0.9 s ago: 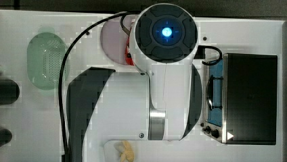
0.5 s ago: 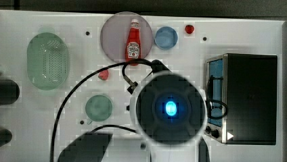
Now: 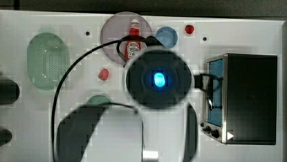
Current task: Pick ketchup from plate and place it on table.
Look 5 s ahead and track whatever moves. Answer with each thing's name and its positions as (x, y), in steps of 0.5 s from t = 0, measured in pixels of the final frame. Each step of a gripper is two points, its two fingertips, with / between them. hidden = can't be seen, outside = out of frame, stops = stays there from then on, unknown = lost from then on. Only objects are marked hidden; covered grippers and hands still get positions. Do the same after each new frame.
red ketchup bottle: (133, 44) (133, 44) (133, 44) hidden hidden hidden hidden hidden hidden (162, 74) (159, 89)
gripper: (160, 94)/(137, 72) (151, 77)/(133, 62) (145, 67)/(127, 57) (144, 56)/(125, 53) (143, 45)/(124, 44) (142, 46)/(124, 46) (139, 42)/(126, 42) (142, 48)/(129, 48) (153, 37)/(135, 35) (172, 71)/(154, 67) (166, 101)/(152, 97)

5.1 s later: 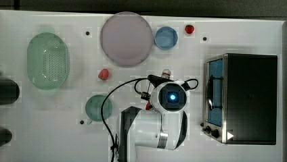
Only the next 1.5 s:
red ketchup bottle: (158, 94) (153, 103) stops
gripper: (165, 102)/(151, 98) (163, 105)/(148, 101) (164, 100)/(145, 93) (171, 97)/(150, 80)

